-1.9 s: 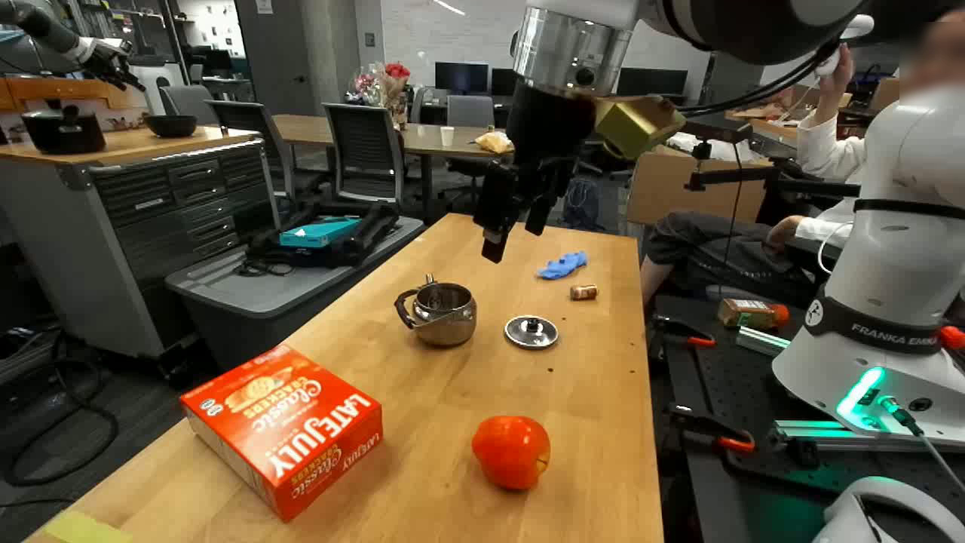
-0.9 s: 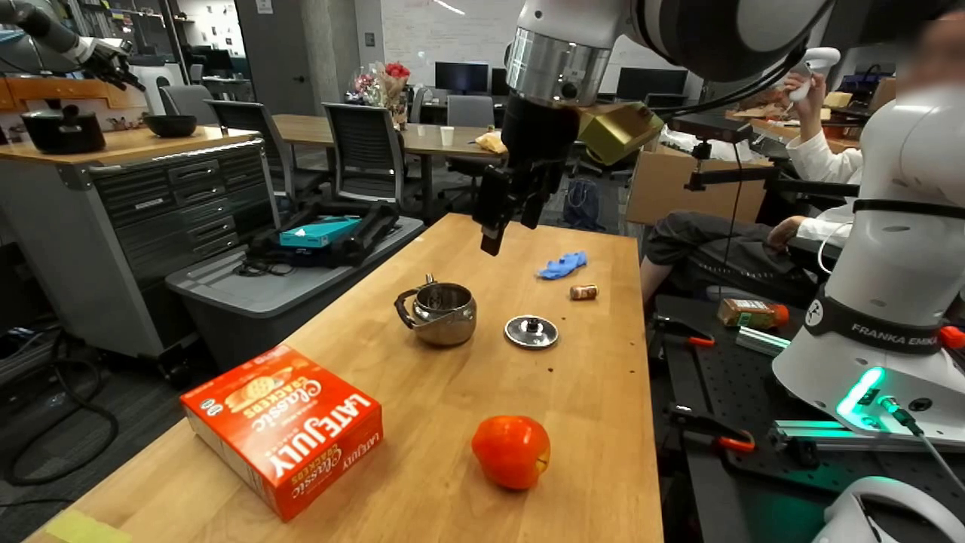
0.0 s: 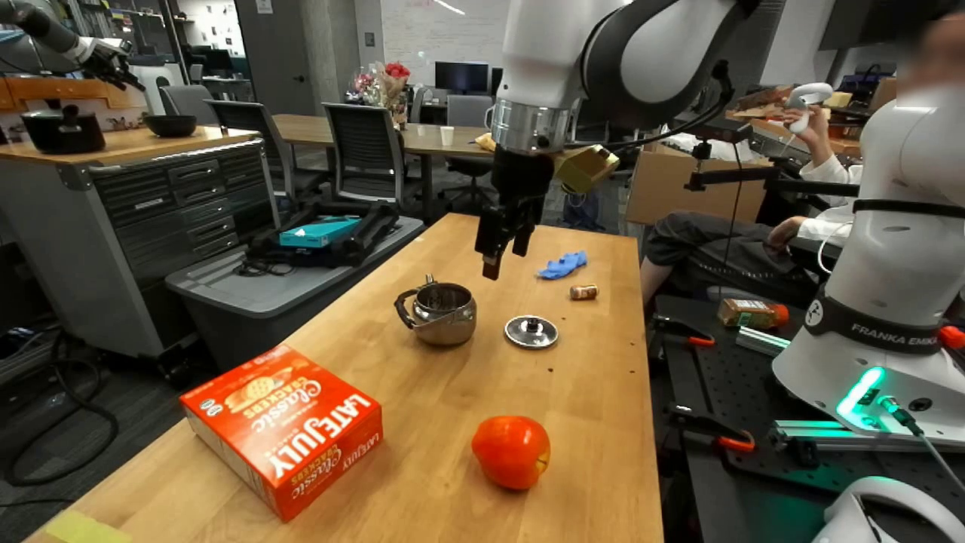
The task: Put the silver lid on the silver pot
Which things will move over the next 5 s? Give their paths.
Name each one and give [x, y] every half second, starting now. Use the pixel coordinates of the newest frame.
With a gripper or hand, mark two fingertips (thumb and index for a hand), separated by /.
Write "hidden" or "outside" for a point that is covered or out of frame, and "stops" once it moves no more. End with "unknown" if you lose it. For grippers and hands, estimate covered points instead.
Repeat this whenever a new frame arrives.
silver lid with black knob: [531, 332] [531, 332] [531, 332] [531, 332] [531, 332] [531, 332] [531, 332] [529, 332] [524, 329] [511, 308] [492, 285]
white VR controller: [807, 101] [814, 111] [818, 120] [823, 129] [825, 136] [823, 140] [823, 140] [822, 132] [818, 121] [802, 108] [783, 104]
human hand on the right: [799, 110]/[783, 113] [809, 119]/[791, 123] [815, 127]/[798, 131] [821, 135]/[805, 140] [823, 142]/[807, 146] [823, 145]/[807, 149] [823, 145]/[807, 149] [821, 137]/[805, 141] [817, 125]/[800, 130] [802, 113]/[783, 118] [783, 108]/[764, 115]
gripper: [517, 254]/[491, 276] [523, 270]/[496, 293] [523, 283]/[494, 304] [532, 300]/[503, 320] [537, 301]/[507, 321] [544, 308]/[514, 329] [544, 317]/[520, 333] [537, 323]/[527, 329] [533, 321]/[523, 327] [521, 303]/[510, 308] [502, 276]/[490, 280]

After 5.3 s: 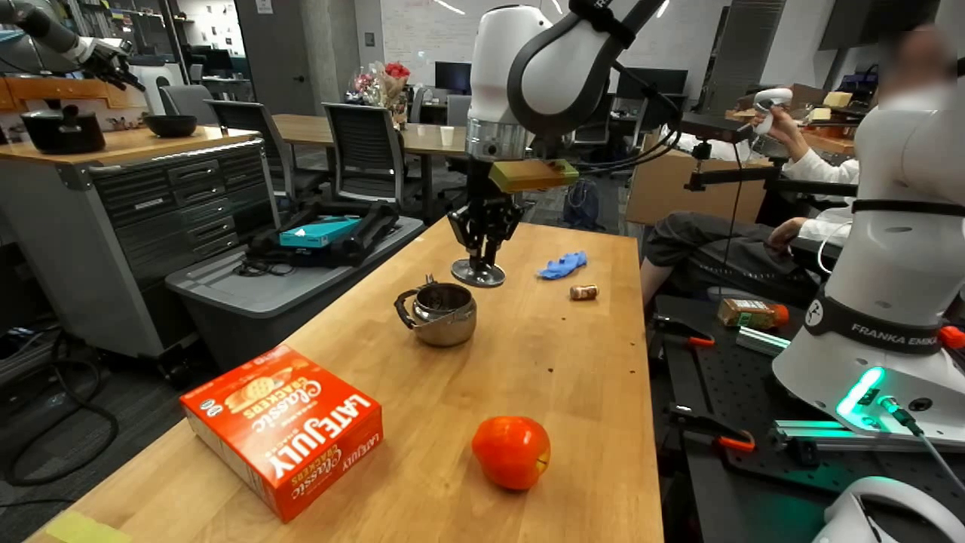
silver lid with black knob: [478, 271] [453, 260] [443, 273] [443, 293] stops
white VR controller: [770, 106] [755, 117] [753, 126] [760, 132] [762, 136] [766, 137] [771, 135] [783, 114] [796, 92] [806, 81] [817, 69]
human hand on the right: [772, 109]/[752, 116] [758, 120]/[742, 129] [758, 129]/[741, 138] [765, 133]/[748, 142] [765, 139]/[750, 147] [769, 140]/[753, 148] [774, 138]/[758, 147] [783, 117]/[766, 122] [791, 96]/[774, 97] [798, 88]/[781, 87] [808, 78]/[791, 72]
gripper: [488, 264]/[475, 267] [464, 251]/[451, 254] [453, 263]/[440, 266] [453, 283]/[440, 287] [453, 286]/[440, 290] [458, 286]/[445, 290] [459, 284]/[446, 288] [466, 281]/[436, 290] [464, 258]/[421, 269] [468, 237]/[434, 256] [478, 241]/[455, 261]

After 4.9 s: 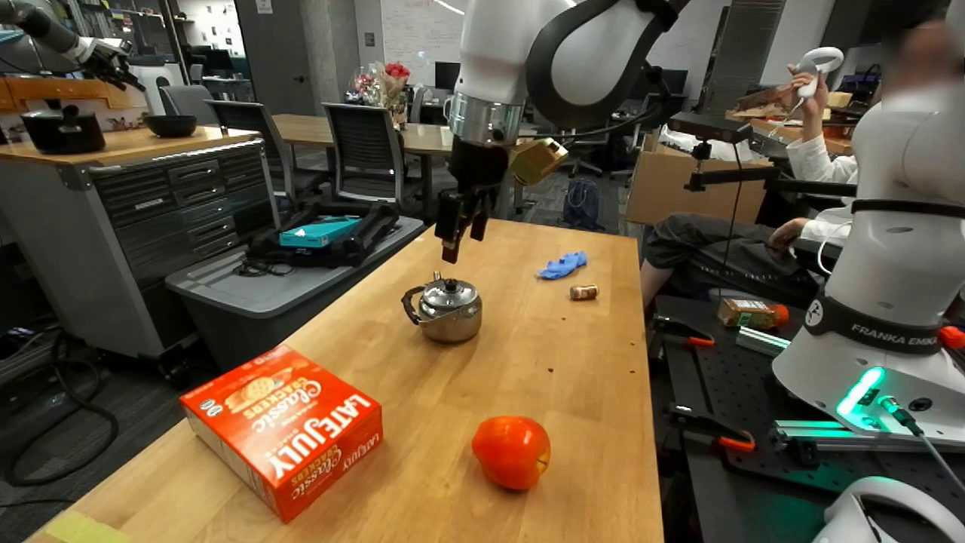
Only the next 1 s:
gripper: [474, 238]/[450, 260] [493, 243]/[470, 258] [504, 243]/[481, 257]

